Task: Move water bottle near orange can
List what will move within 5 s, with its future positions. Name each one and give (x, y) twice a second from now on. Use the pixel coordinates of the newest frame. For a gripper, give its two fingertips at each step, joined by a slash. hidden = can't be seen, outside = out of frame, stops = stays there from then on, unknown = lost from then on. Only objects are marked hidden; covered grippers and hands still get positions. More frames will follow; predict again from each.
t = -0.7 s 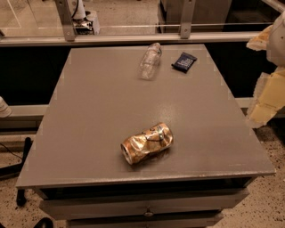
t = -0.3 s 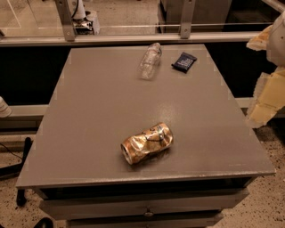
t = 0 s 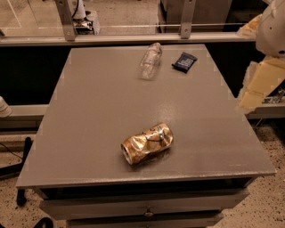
clear plastic water bottle: (150, 62) (150, 62) (150, 62) (150, 62) (150, 62) (150, 62) (150, 62) (150, 62) (157, 64) (161, 64) (155, 59)
robot gripper: (237, 33)/(242, 110) (211, 11)/(220, 82) (182, 1)/(200, 64) (179, 0)/(203, 62) (170, 9)/(200, 63) (158, 22)/(194, 66) (150, 34)/(187, 72) (147, 44)/(184, 78) (151, 55)/(179, 77) (154, 61)/(170, 74) (147, 57)/(161, 70)

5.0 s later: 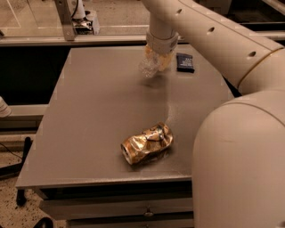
clear plastic water bottle: (155, 59) (162, 53) (175, 53) (189, 60) (199, 73) (203, 81) (202, 92) (199, 101) (198, 104) (197, 108) (203, 111)
robot gripper: (147, 57)/(161, 70) (153, 50)/(169, 65) (165, 49)/(182, 66) (178, 56)/(195, 72) (186, 70)/(203, 85) (190, 79)/(208, 94) (189, 88)/(208, 103) (187, 95)/(206, 111) (186, 98)/(204, 114) (181, 99)/(206, 120) (174, 94)/(216, 127)

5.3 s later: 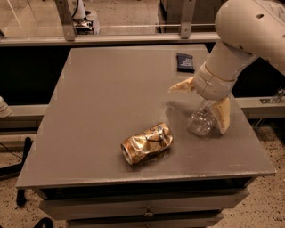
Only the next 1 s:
robot gripper: (169, 90)/(223, 132) (169, 84)/(223, 128) (173, 61)/(228, 111)

